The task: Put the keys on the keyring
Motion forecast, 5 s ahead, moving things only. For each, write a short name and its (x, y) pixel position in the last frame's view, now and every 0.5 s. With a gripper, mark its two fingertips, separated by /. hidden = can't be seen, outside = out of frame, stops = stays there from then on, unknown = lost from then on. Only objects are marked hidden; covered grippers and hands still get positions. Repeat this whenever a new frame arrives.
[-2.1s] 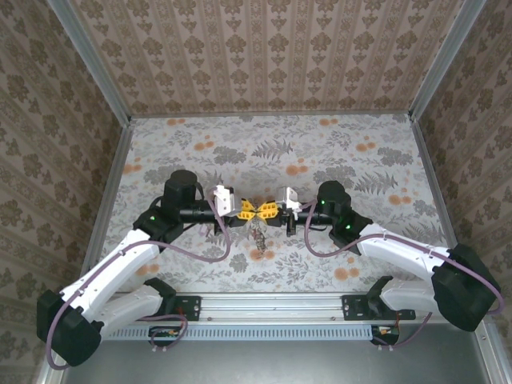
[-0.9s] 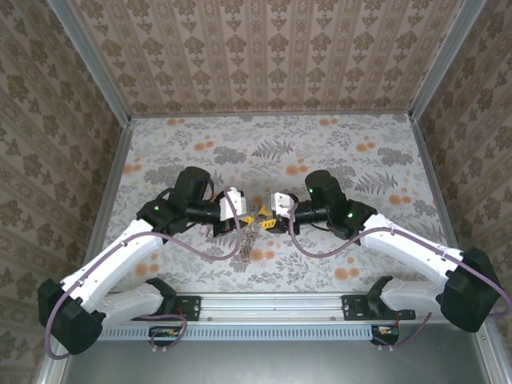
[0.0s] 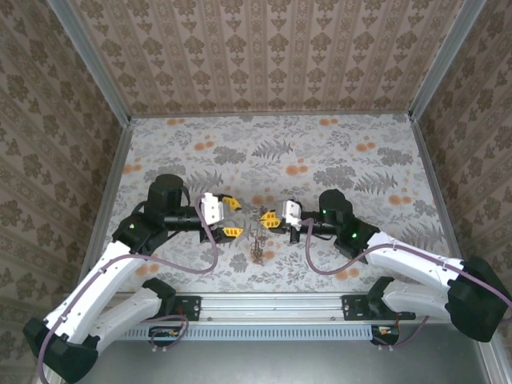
robot's left gripper: (241, 209)/(242, 229) (251, 214)/(251, 226) (252, 218)/(252, 218) (253, 217)/(253, 217) (254, 219)/(254, 219) (254, 221)/(254, 221) (248, 202)/(251, 225) (183, 183)/(208, 189) (181, 219)/(200, 210) (184, 225)/(203, 218) (194, 225)/(210, 223)
robot's right gripper: (261, 221)/(261, 220) (258, 219)/(258, 219) (257, 219)/(257, 219) (258, 225)/(258, 215) (259, 225)/(259, 216) (258, 226)/(258, 221) (258, 224)/(258, 223) (261, 228)/(261, 227) (265, 230)/(265, 229) stops

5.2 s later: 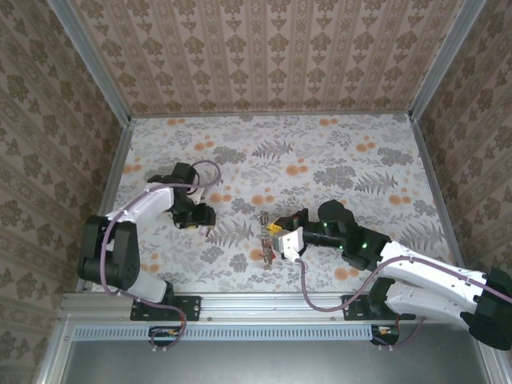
metal keyring holder with red tags: (266, 239) (268, 238) (272, 238) (275, 237) (276, 238) (278, 238) (278, 240) (274, 240) (267, 236) (265, 230) (267, 225)
key with pink tag: (207, 229) (207, 229) hidden (207, 230) (207, 230) hidden hidden hidden (254, 197) (263, 202) (265, 205)
robot's left gripper: (198, 226)/(211, 225) (209, 220)/(220, 221) (212, 223)/(217, 231) (207, 219)/(210, 227) (207, 220)/(210, 228) (209, 221)/(209, 221) (211, 221)/(211, 221) (228, 198)/(228, 198) (256, 196)/(256, 196) (263, 201)/(263, 201) (265, 206)/(265, 206)
robot's right gripper: (269, 228)/(268, 227) (271, 227)/(271, 227) (275, 227)/(275, 226) (278, 226)/(278, 225) (280, 226)/(280, 225) (281, 226)/(281, 225) (281, 227)/(281, 226) (277, 234)/(277, 233) (268, 221)/(268, 220) (268, 217)/(268, 216) (270, 213)/(270, 212)

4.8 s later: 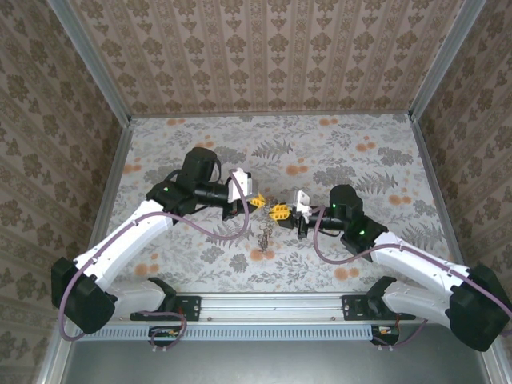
metal keyring holder with red tags: (266, 225) (268, 225) (269, 225) (271, 224) (274, 222) (275, 215) (275, 212) (277, 222) (280, 232) stops
key with pink tag: (265, 205) (266, 206) (267, 208) (267, 210) (268, 210) (268, 213) (265, 220) (261, 227) (257, 233) stops
robot's left gripper: (264, 204)/(264, 204) (266, 208)/(266, 208) (266, 210)/(266, 210) (267, 209)/(267, 209) (268, 208)/(268, 208) (268, 215)/(268, 215) (261, 209)/(261, 209) (250, 219)/(250, 219) (253, 213)/(254, 218) (267, 201)/(268, 216) (276, 208)/(276, 220)
robot's right gripper: (270, 214)/(270, 213) (271, 213)/(271, 213) (272, 212)/(273, 211) (274, 208)/(275, 208) (277, 204)/(277, 203) (280, 196)/(281, 195) (280, 199)/(280, 199) (284, 212)/(284, 211) (286, 218)/(286, 217) (286, 221)/(286, 220) (281, 218)/(281, 217)

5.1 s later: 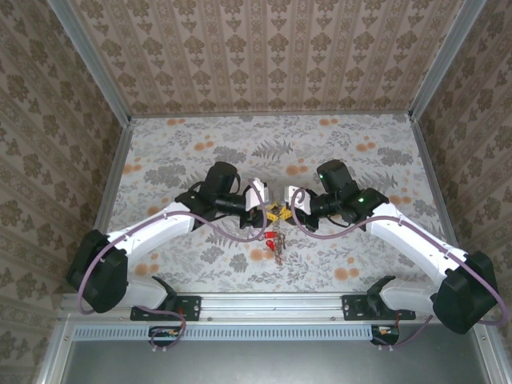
metal keyring holder with red tags: (277, 232) (277, 228) (274, 226) (274, 227) (273, 226) (272, 223) (271, 222) (271, 222) (267, 226) (249, 229) (248, 234)
robot's left gripper: (277, 209)/(278, 219) (278, 216)/(278, 216) (276, 212)/(276, 212) (276, 213)/(276, 213) (275, 212)/(275, 213) (267, 207)/(268, 214) (269, 203)/(269, 211) (271, 208)/(271, 208) (263, 209)/(263, 209) (242, 215)/(242, 215) (239, 219)/(239, 219)
robot's right gripper: (280, 217)/(280, 216) (280, 215)/(280, 214) (280, 220)/(280, 214) (278, 216)/(278, 210) (277, 214)/(277, 213) (276, 211)/(276, 210) (275, 209)/(275, 208) (275, 208)/(275, 207) (276, 220)/(277, 208) (267, 224)/(267, 214) (248, 228)/(248, 218)

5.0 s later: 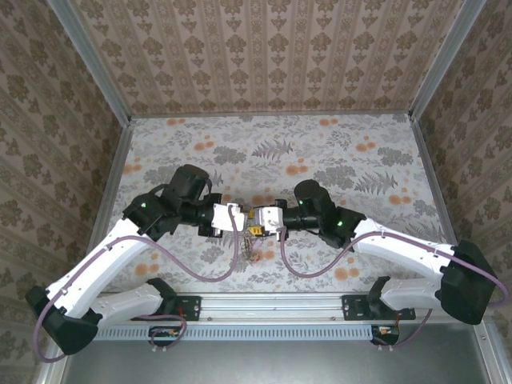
metal keyring holder with red tags: (248, 234) (243, 232) (242, 230) (244, 227) (244, 219) (248, 218) (248, 216) (248, 214) (247, 216) (240, 218) (221, 222)
robot's left gripper: (239, 219)/(239, 219) (239, 218)/(239, 218) (240, 217)/(240, 217) (238, 210)/(238, 217) (239, 198)/(241, 210) (242, 199)/(243, 206) (243, 199)/(243, 202) (244, 197)/(245, 202) (246, 201)/(246, 201) (237, 202)/(237, 202) (212, 206)/(212, 206)
robot's right gripper: (248, 227)/(248, 218) (244, 222)/(244, 215) (243, 220)/(243, 214) (246, 213)/(246, 212) (246, 206)/(246, 205) (245, 202)/(245, 202) (245, 200)/(246, 199) (246, 200)/(246, 199) (247, 202)/(247, 201) (251, 213)/(254, 200) (258, 223)/(261, 210)

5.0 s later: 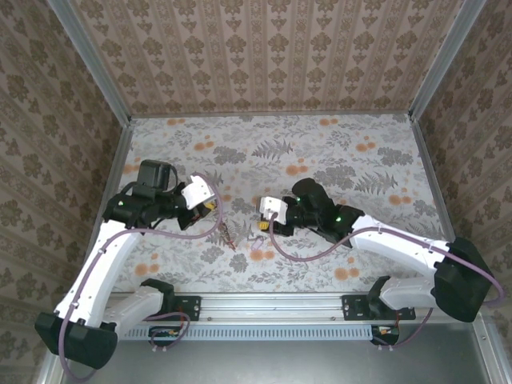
metal keyring holder with red tags: (221, 222) (214, 230) (215, 231) (214, 232) (215, 232) (215, 232) (225, 226) (236, 219) (243, 215) stops
key with pink tag: (258, 242) (258, 242) hidden hidden hidden hidden hidden hidden (243, 206) (242, 202) (241, 200)
robot's left gripper: (212, 206)/(212, 206) (204, 215)/(204, 215) (204, 217)/(204, 217) (204, 217)/(204, 217) (205, 218)/(205, 218) (205, 218)/(205, 218) (222, 209)/(222, 209) (235, 203)/(235, 203) (237, 200)/(237, 200) stops
robot's right gripper: (259, 223)/(261, 210) (273, 247)/(271, 236) (268, 243)/(264, 234) (264, 239)/(262, 234) (262, 233)/(259, 229) (262, 233)/(261, 233) (257, 211)/(257, 211) (249, 204)/(249, 204) (244, 202)/(244, 201) stops

